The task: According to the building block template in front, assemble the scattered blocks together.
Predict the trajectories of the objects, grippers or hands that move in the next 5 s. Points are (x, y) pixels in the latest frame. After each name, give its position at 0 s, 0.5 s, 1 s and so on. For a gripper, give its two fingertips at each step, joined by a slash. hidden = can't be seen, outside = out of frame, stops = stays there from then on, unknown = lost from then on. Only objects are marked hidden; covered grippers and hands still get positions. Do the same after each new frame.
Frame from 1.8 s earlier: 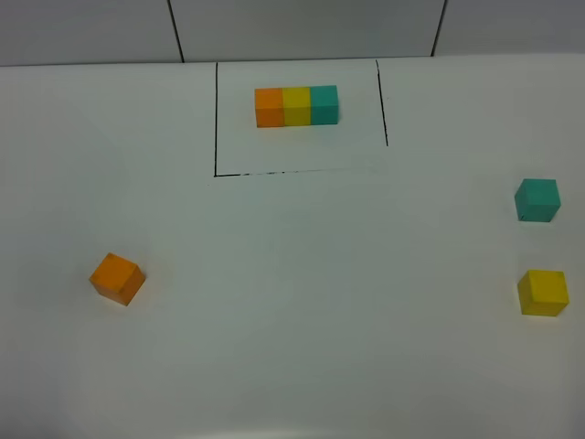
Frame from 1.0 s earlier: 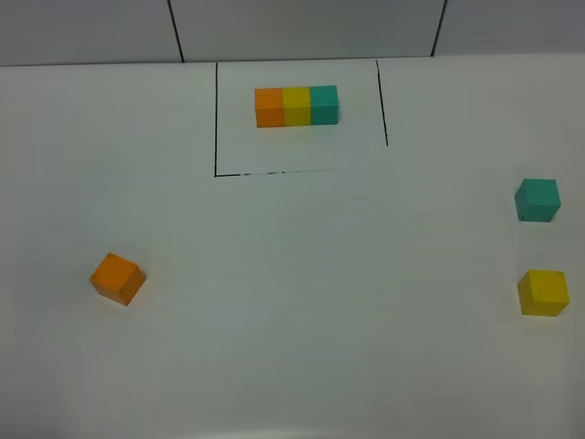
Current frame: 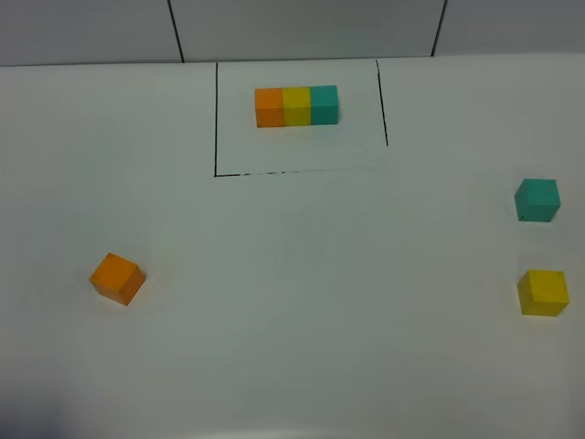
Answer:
orange cube: (118, 279) (118, 279) (118, 279) (118, 279) (118, 279) (125, 276) (152, 243) (225, 216) (265, 220) (277, 225) (283, 224)
left gripper: outside outside outside (114, 282)/(126, 259) (133, 290)/(146, 263) (134, 288)/(144, 265) (164, 261)/(155, 235) (229, 237)/(225, 208) (266, 246)/(266, 214) (276, 251)/(277, 218) (281, 252)/(282, 219)

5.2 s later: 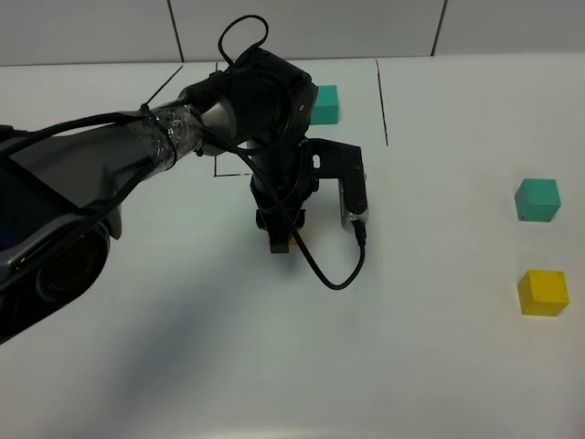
left gripper: (280, 252)/(281, 219) (281, 252)/(282, 211) (255, 227)/(259, 185) (201, 173)/(211, 138) (135, 144)/(148, 117) (37, 195)/(43, 174) outside outside outside outside outside

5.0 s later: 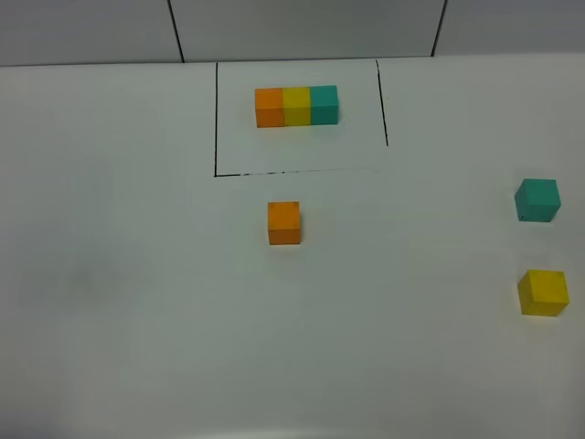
yellow cube: (543, 293) (543, 293) (543, 293) (543, 293) (543, 293) (543, 293) (543, 293) (543, 293) (526, 284) (475, 256) (424, 228)
right gripper: outside outside outside outside outside (524, 283)/(524, 252) (517, 288)/(516, 257) (513, 295)/(509, 266) (509, 290)/(506, 264) (469, 269)/(464, 241) (428, 249)/(423, 219)

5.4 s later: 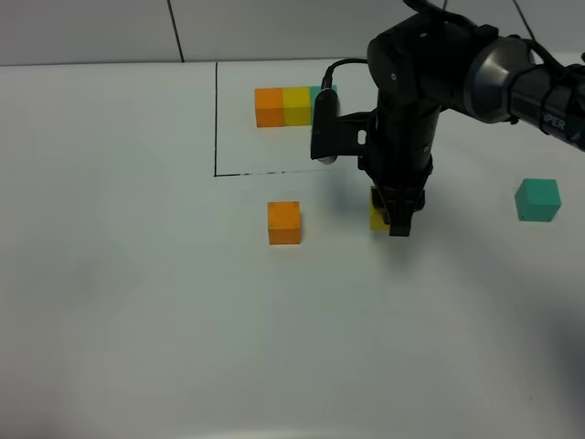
yellow cube: (387, 209) (355, 215) (336, 220) (331, 221) (320, 221) (316, 224) stops
right gripper: (399, 234)/(393, 202) (369, 239)/(362, 208) (349, 244)/(343, 213) (342, 245)/(337, 213) (333, 246)/(329, 214) (328, 248)/(325, 216) (328, 249)/(324, 217) (329, 256)/(326, 212) (391, 222)/(374, 193) (467, 207)/(454, 180) (520, 204)/(514, 176)

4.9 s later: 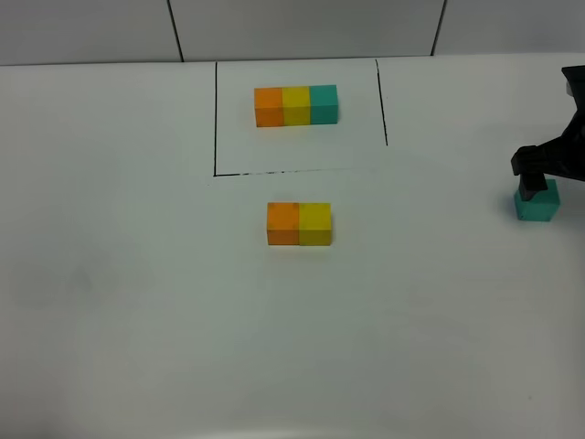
teal cube: (537, 200) (537, 200) (542, 199) (487, 207) (400, 218) (372, 218) (365, 220) (361, 222) (350, 223) (347, 225) (344, 226)
right gripper: (525, 199)/(517, 172) (516, 210)/(511, 182) (525, 213)/(519, 186) (490, 229)/(479, 202) (427, 250)/(410, 221) (391, 241)/(381, 213) (381, 244)/(374, 214) (376, 251)/(370, 218) (367, 254)/(360, 220) (365, 255)/(357, 221) (364, 257)/(355, 223)

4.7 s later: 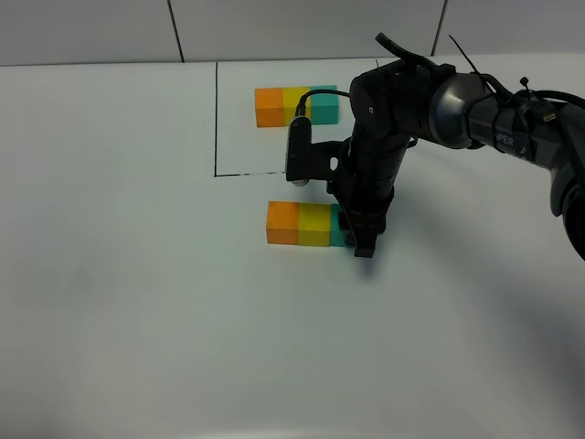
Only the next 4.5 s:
right gripper: (364, 256)/(356, 222) (365, 257)/(355, 223) (366, 257)/(355, 223) (365, 258)/(355, 224) (369, 252)/(362, 217) (408, 260)/(394, 244) (448, 262)/(431, 257) (487, 159)/(472, 148) (551, 61)/(535, 49) outside

